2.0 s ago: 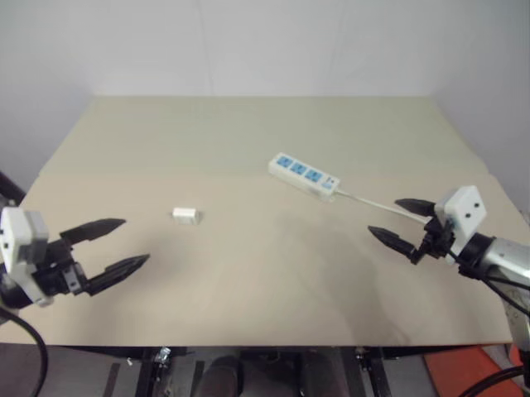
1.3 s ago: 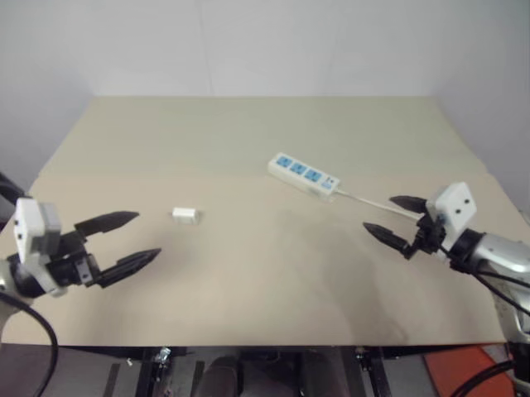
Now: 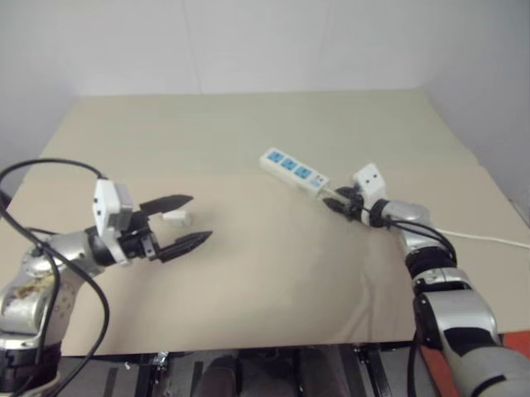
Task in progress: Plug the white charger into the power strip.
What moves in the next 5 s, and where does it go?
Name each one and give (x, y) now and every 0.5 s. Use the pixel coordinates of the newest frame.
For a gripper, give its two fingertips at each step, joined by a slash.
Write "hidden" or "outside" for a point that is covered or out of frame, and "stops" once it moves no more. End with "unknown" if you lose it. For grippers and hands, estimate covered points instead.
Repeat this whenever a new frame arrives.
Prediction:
white power strip with blue sockets: (294, 172) (289, 195) (288, 222) (290, 222) (290, 222) (286, 223) (277, 230) (269, 248) (260, 256) stops
left gripper: (194, 198)/(213, 232) (193, 200)/(212, 235) (192, 201)/(211, 236) (191, 201)/(210, 237) (191, 202)/(210, 237) (191, 205)/(209, 239) (189, 204)/(206, 240) (175, 186)/(186, 223) (157, 167)/(153, 205) (166, 184)/(150, 217) (175, 201)/(157, 232)
right gripper: (335, 190)/(322, 200) (328, 220)/(324, 225) (331, 241)/(324, 251) (334, 214)/(311, 231) (314, 219)/(291, 237) (311, 225)/(287, 243) (302, 229)/(284, 250) (294, 238)/(285, 266) (284, 241)/(279, 273) stops

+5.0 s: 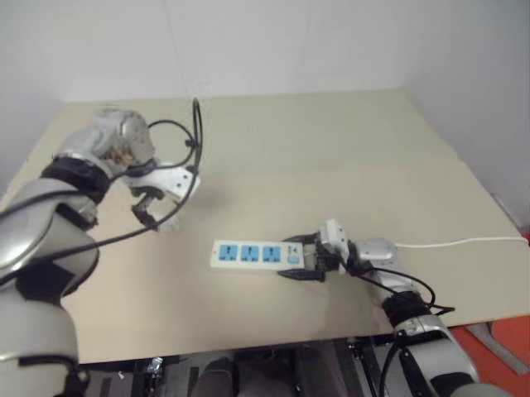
white power strip with blue sockets: (258, 256) (258, 256) (258, 256) (258, 256) (258, 256) (258, 256) (254, 256) (251, 259) (248, 262) stops
white charger: (166, 221) (166, 221) (166, 221) (168, 220) (174, 203) (202, 196) (239, 208) (251, 225) (263, 242) (265, 246) (263, 247)
left gripper: (175, 201)/(157, 232) (176, 212)/(164, 243) (176, 215)/(171, 241) (175, 216)/(172, 235) (181, 199)/(179, 213) (211, 186)/(215, 200) (249, 194)/(254, 209) (262, 213)/(266, 228) (274, 231)/(278, 247) (275, 236)/(278, 251) (272, 237)/(275, 251)

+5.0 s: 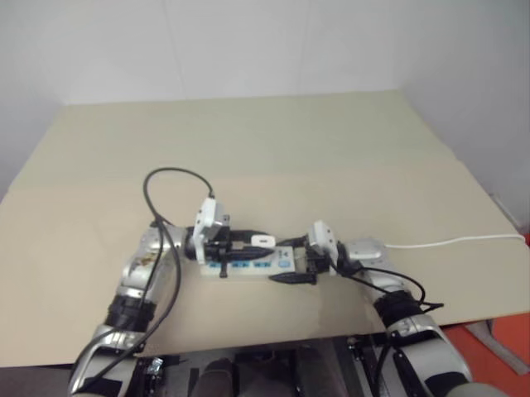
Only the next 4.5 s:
white charger: (263, 247) (265, 253) (263, 254) (254, 260) (256, 260) (261, 260) (264, 261) stops
left gripper: (272, 237)/(275, 251) (274, 243)/(277, 257) (272, 245)/(275, 260) (263, 251)/(266, 265) (254, 251)/(259, 270) (229, 239)/(231, 269) (195, 224)/(197, 265) (171, 232)/(178, 273) (148, 240)/(158, 280) (130, 246)/(143, 285)
right gripper: (275, 244)/(268, 277) (275, 244)/(268, 277) (274, 244)/(267, 277) (267, 247)/(263, 280) (267, 247)/(263, 281) (272, 247)/(271, 281) (277, 247)/(278, 283) (306, 239)/(304, 273) (336, 231)/(330, 263) (361, 224)/(350, 255)

